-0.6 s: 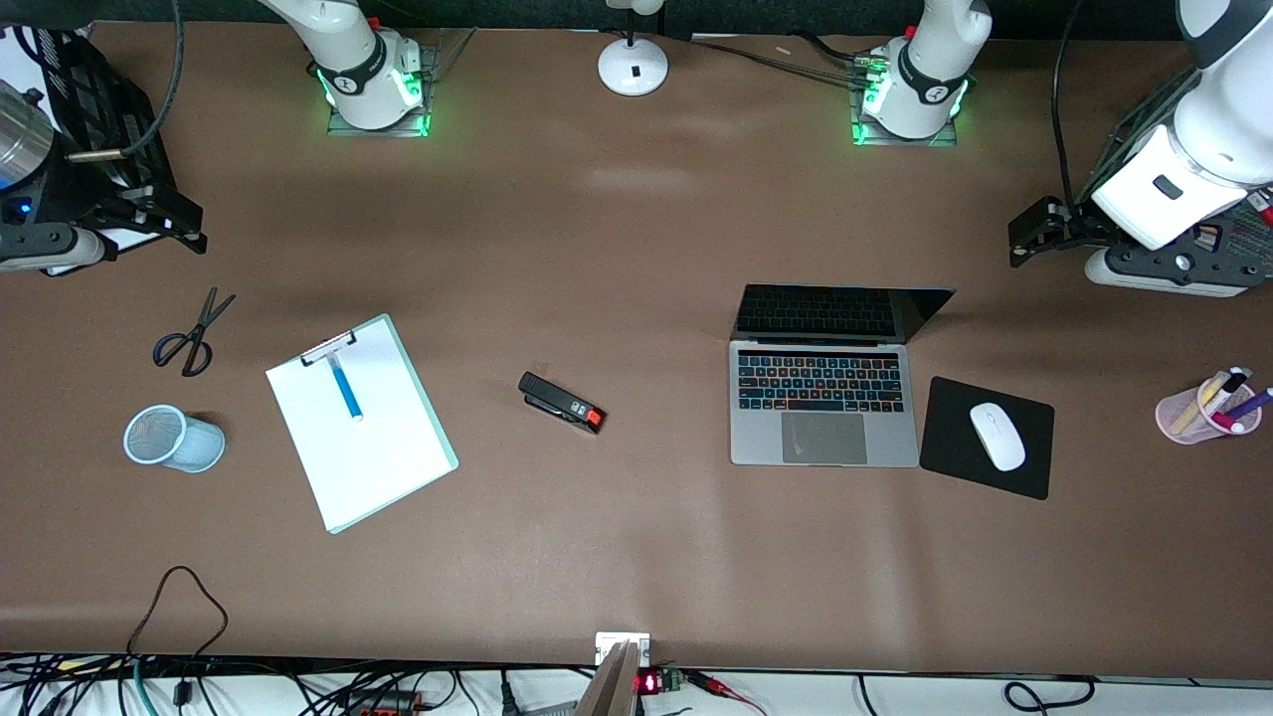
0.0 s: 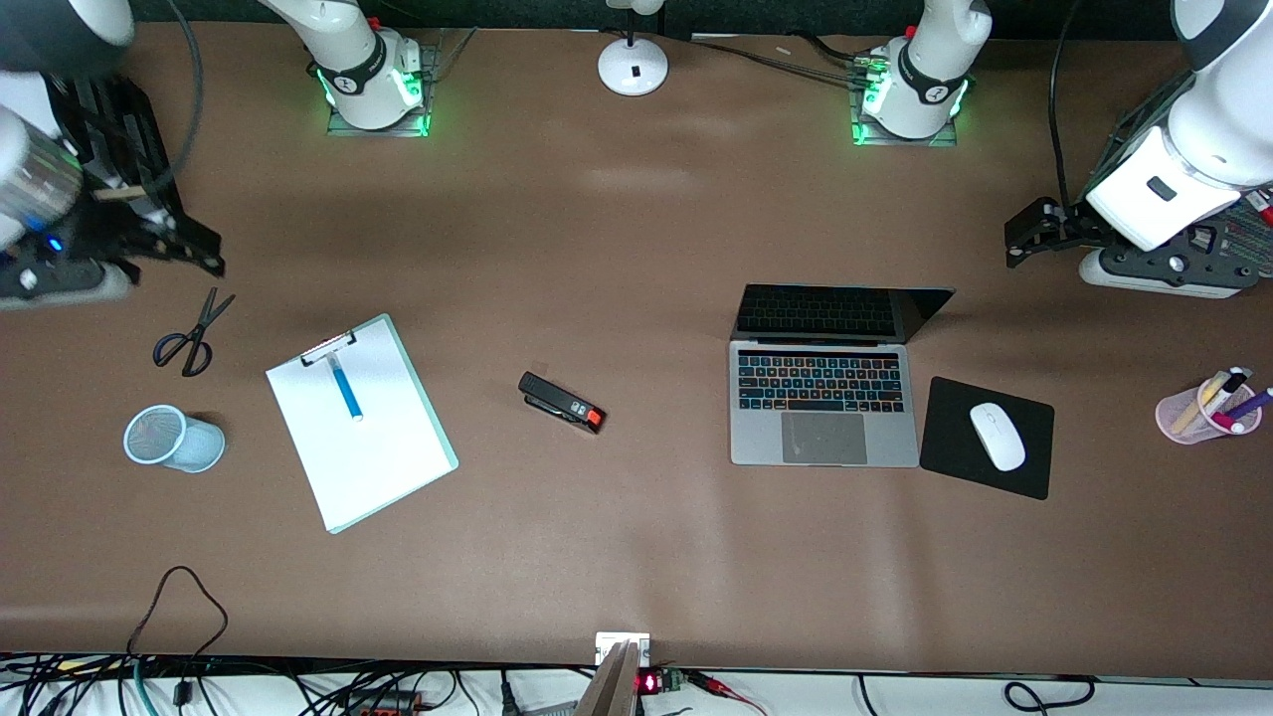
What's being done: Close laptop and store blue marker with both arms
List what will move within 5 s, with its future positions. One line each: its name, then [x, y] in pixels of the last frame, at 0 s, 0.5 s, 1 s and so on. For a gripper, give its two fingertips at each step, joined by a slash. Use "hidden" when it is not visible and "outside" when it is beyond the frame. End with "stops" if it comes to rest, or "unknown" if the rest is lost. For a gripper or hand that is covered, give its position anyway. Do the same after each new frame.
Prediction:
blue marker: [344, 386] [344, 386] [344, 386] hidden hidden hidden hidden [266, 404] [183, 393] [107, 388] [87, 401]
silver laptop: [827, 376] [827, 376] [827, 376] [827, 376] [827, 376] [827, 376] [826, 380] [826, 386] [827, 397] stops
robot's left gripper: [1009, 261]/[1088, 270] [1004, 281]/[1081, 291] [991, 285]/[1059, 299] [1006, 277]/[1019, 280] [925, 226]/[929, 226] [870, 228]/[873, 228] [844, 265]/[845, 265] [835, 317]/[836, 317] [831, 363]/[832, 363] [813, 401]/[814, 401] [803, 419]/[804, 419]
robot's right gripper: [137, 276]/[216, 270] [239, 361]/[302, 354] [288, 400]/[334, 385] [329, 413]/[360, 399] [345, 413]/[364, 404] [349, 412]/[358, 408] [337, 424]/[346, 420] [275, 421]/[285, 415] [207, 403]/[215, 393] [120, 389]/[127, 377] [114, 412]/[121, 400]

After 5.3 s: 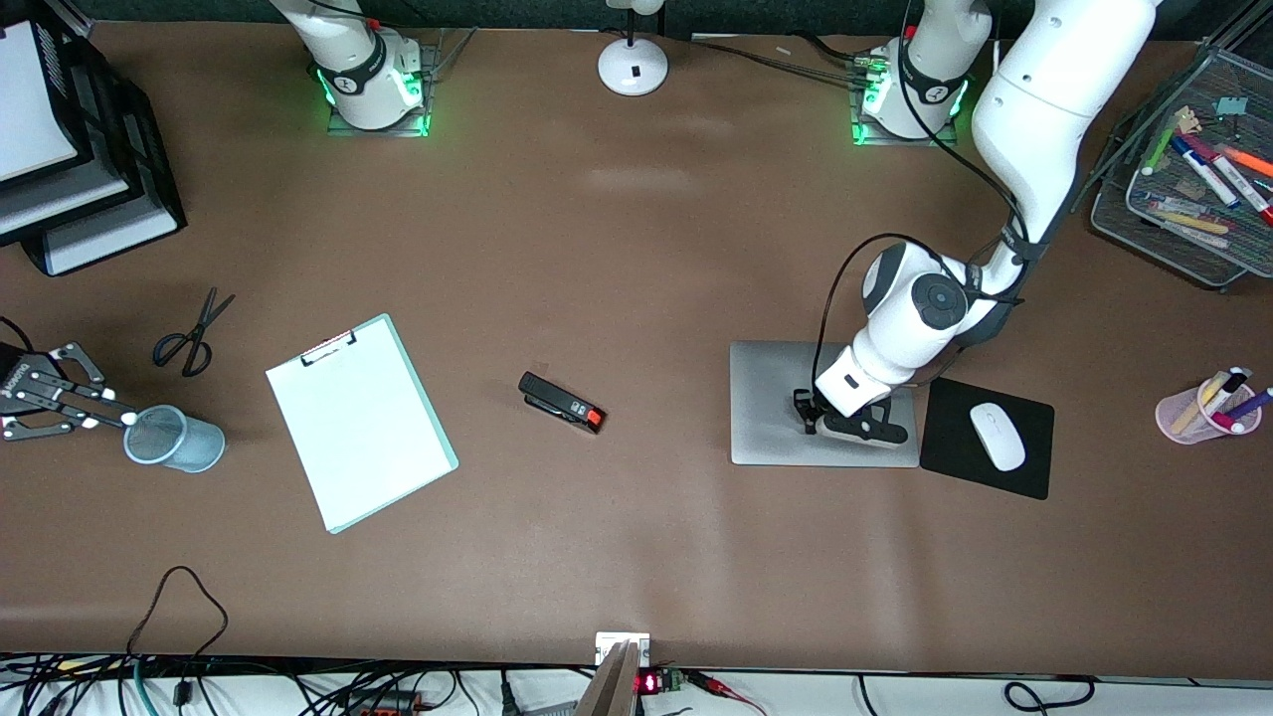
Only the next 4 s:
blue marker: [99, 414] [118, 424] [138, 433] [158, 441] [169, 445] stops
robot's left gripper: [805, 428]/[805, 428] [805, 434]/[806, 434] [824, 420]/[825, 420] [885, 345]/[892, 347] [912, 292]/[968, 304] [957, 258]/[1036, 270] [1019, 286]/[1095, 296] [1044, 281]/[1122, 288] [1043, 256]/[1122, 264]
robot's right gripper: [128, 425]/[135, 414] [145, 432]/[151, 422] [136, 440]/[154, 412] [104, 449]/[139, 389] [111, 426]/[144, 374] [124, 372]/[162, 342] [158, 315]/[220, 305] [164, 281]/[235, 277] [146, 243]/[220, 239]

